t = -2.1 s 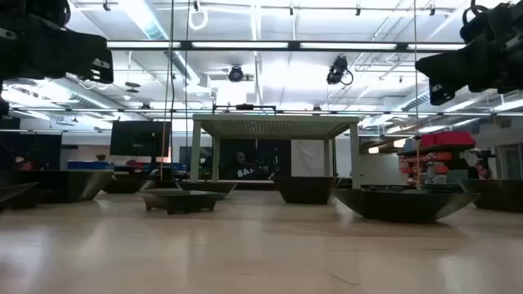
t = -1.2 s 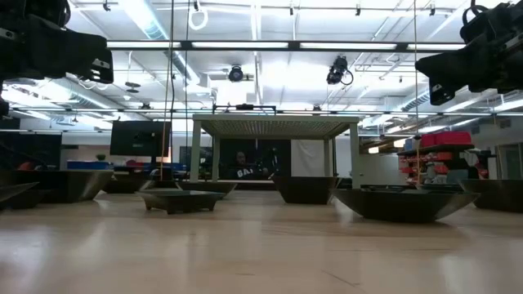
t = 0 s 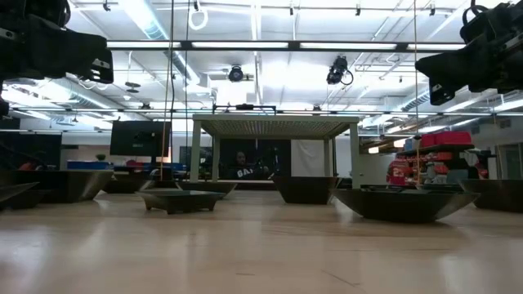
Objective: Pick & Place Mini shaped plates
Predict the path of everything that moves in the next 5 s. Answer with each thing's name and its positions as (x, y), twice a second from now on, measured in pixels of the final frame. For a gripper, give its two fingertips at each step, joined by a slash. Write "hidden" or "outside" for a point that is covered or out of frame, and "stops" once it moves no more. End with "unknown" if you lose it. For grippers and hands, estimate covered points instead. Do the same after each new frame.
robot's right gripper: (420, 63)/(417, 65) (420, 63)/(417, 65) (424, 18)/(421, 21) outside outside outside outside (354, 5)/(354, 6) (376, 54)/(376, 55) (405, 78)/(405, 79) (427, 98)/(428, 98)

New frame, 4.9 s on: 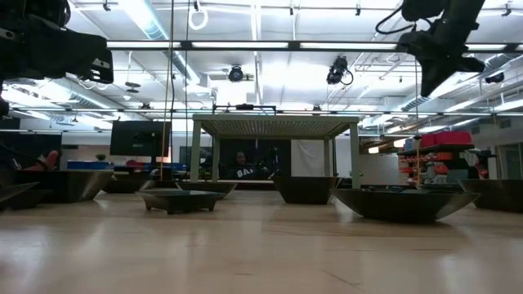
robot's right gripper: (424, 97)/(424, 97) (422, 95)/(422, 96) (412, 94)/(413, 94) (400, 125)/(406, 127) (395, 142)/(411, 148) (398, 152)/(415, 157) (397, 163)/(415, 168) (397, 164)/(414, 168) (392, 168)/(410, 171) (392, 174)/(408, 175) (392, 167)/(398, 163)

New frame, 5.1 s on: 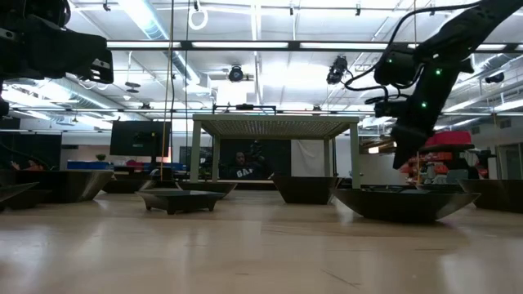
robot's right gripper: (396, 168)/(398, 163) (399, 166)/(395, 157) (393, 178)/(385, 167) (391, 188)/(385, 176) (393, 188)/(387, 175) (387, 172)/(383, 158) (380, 169)/(378, 155) (380, 178)/(378, 164) (383, 181)/(380, 167) (387, 181)/(384, 168) (387, 182)/(385, 168)

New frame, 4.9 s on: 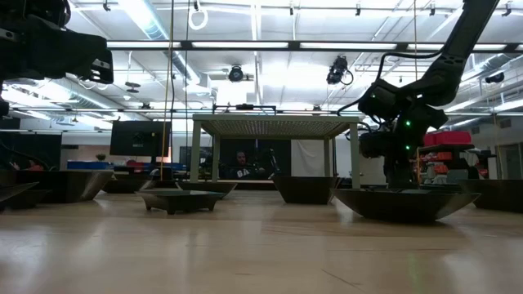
small dark plate: (395, 192) (395, 192) (395, 192) (395, 192) (395, 192) (395, 192) (395, 192) (396, 188) (399, 166) (397, 136) (374, 115)
robot's right gripper: (387, 182)/(385, 168) (391, 183)/(388, 170) (392, 191)/(388, 179) (391, 194)/(388, 182) (391, 191)/(390, 186) (391, 190)/(390, 187) (391, 189)/(390, 189) (392, 184)/(392, 184) (391, 162)/(391, 162) (398, 131)/(398, 131) (383, 97)/(383, 97)

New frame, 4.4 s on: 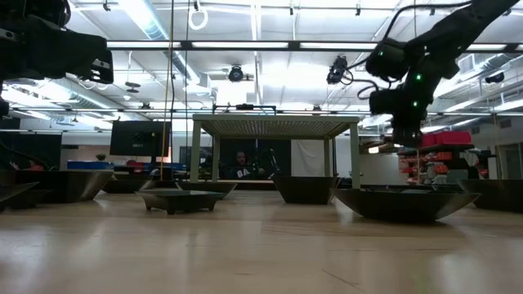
small dark plate: (401, 140) (378, 119) (355, 98) (338, 87) (322, 89) (307, 94) (309, 104) (311, 113) stops
robot's right gripper: (396, 137)/(396, 137) (389, 103)/(389, 103) (361, 84)/(361, 84) (352, 81)/(352, 81) (332, 85)/(332, 85) (322, 94)/(322, 94) (321, 100)/(321, 100) (321, 113)/(321, 113) (321, 115)/(321, 114) (323, 116)/(319, 112) (325, 109)/(320, 101)

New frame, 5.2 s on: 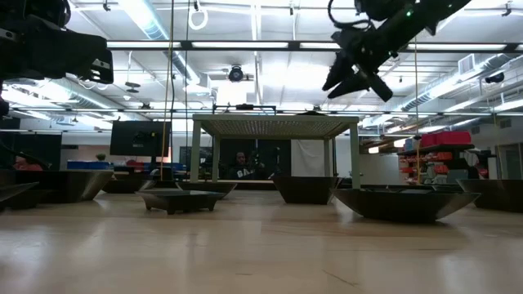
robot's right gripper: (328, 96)/(324, 89) (352, 82)/(350, 76) (387, 101)/(387, 97) (422, 111)/(416, 113) (443, 120)/(432, 124) (464, 132)/(443, 140) (468, 136)/(454, 144) (477, 140)/(462, 145) (487, 149)/(488, 155) outside outside

